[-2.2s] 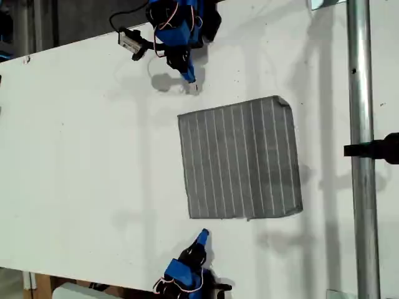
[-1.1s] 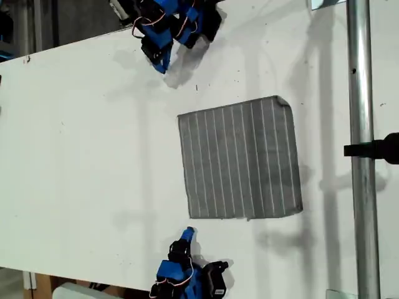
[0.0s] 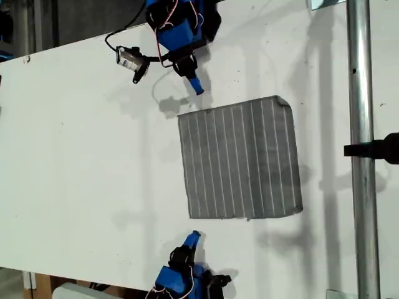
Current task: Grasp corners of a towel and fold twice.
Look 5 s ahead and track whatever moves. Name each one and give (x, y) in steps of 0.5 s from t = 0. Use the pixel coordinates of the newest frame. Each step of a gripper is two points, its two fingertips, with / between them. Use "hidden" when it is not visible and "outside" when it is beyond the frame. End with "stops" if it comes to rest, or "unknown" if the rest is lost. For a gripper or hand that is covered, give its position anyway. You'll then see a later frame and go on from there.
gray striped towel: (240, 159) (240, 159) (240, 159) (240, 159) (236, 160) (227, 161) (223, 159) (221, 158) (221, 158) (221, 166) (220, 174)
robot's left gripper: (197, 230)/(197, 230) (229, 230)/(229, 231) (267, 224)/(267, 224) (272, 221)/(272, 221) (271, 220)/(271, 220) (256, 217)/(255, 217) (246, 218)/(246, 218) (253, 202)/(253, 202) (273, 178)/(273, 178) (270, 196)/(270, 196) (247, 214)/(247, 214)
robot's right gripper: (197, 91)/(197, 91) (239, 102)/(239, 102) (267, 106)/(267, 106) (271, 105)/(271, 105) (256, 107)/(256, 107) (226, 105)/(226, 105) (237, 95)/(237, 96) (223, 78)/(223, 78) (214, 79)/(215, 79) stops

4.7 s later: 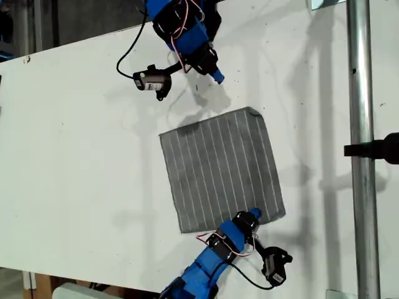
robot's left gripper: (260, 210)/(260, 210) (243, 212)/(243, 212) (249, 233)/(249, 233) (209, 243)/(209, 243) (205, 243)/(205, 244) (205, 243)/(205, 244) (223, 243)/(223, 243) (244, 236)/(241, 239) stops
robot's right gripper: (215, 79)/(215, 79) (215, 79)/(215, 79) (212, 76)/(212, 76) (199, 65)/(199, 65) (196, 67)/(196, 67) (197, 67)/(197, 68) (221, 91)/(221, 91) (237, 109)/(250, 112) (230, 122)/(247, 129) (236, 120)/(254, 128) (238, 122)/(246, 127)

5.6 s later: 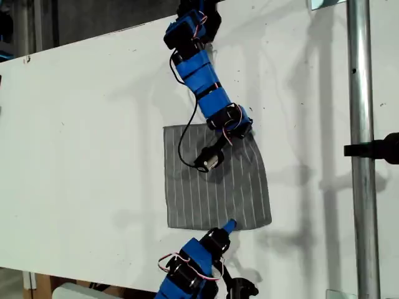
gray striped towel: (216, 177) (216, 177) (216, 177) (215, 176) (213, 175) (206, 172) (184, 171) (191, 172) (196, 174) stops
robot's left gripper: (233, 224)/(229, 227) (231, 221)/(215, 231) (251, 224)/(235, 235) (257, 220)/(250, 225) (261, 221)/(261, 221) (220, 215)/(219, 216) (178, 213)/(178, 214) (200, 217)/(199, 220) (197, 229)/(194, 242) (203, 241)/(204, 243) (214, 240)/(214, 240)
robot's right gripper: (237, 122)/(237, 122) (236, 121)/(237, 121) (236, 121)/(237, 121) (237, 121)/(237, 121) (244, 116)/(244, 116) (212, 117)/(212, 117) (174, 121)/(174, 121) (194, 120)/(195, 120) (193, 107)/(208, 123) (190, 75)/(196, 96) (203, 70)/(201, 83)

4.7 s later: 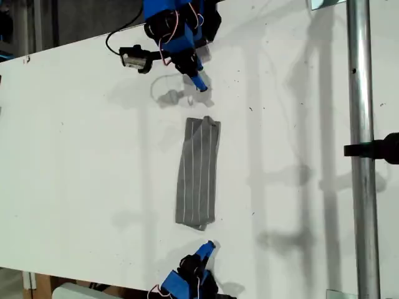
gray striped towel: (198, 173) (198, 173) (198, 173) (198, 175) (199, 153) (200, 134) (201, 146) (201, 154) stops
robot's left gripper: (211, 242)/(211, 243) (215, 240)/(215, 240) (215, 240)/(215, 240) (216, 241)/(216, 241) (217, 241)/(217, 241) (217, 241)/(217, 241) (216, 241)/(216, 241) (216, 240)/(216, 240) (214, 235)/(214, 235) stops
robot's right gripper: (198, 68)/(200, 85) (201, 70)/(199, 86) (198, 100)/(198, 124) (201, 120)/(197, 140) (197, 121)/(197, 121) (192, 84)/(192, 85) (191, 137)/(191, 138) (181, 164)/(180, 167) (188, 80)/(188, 80) (194, 75)/(193, 78) (193, 75)/(193, 78)

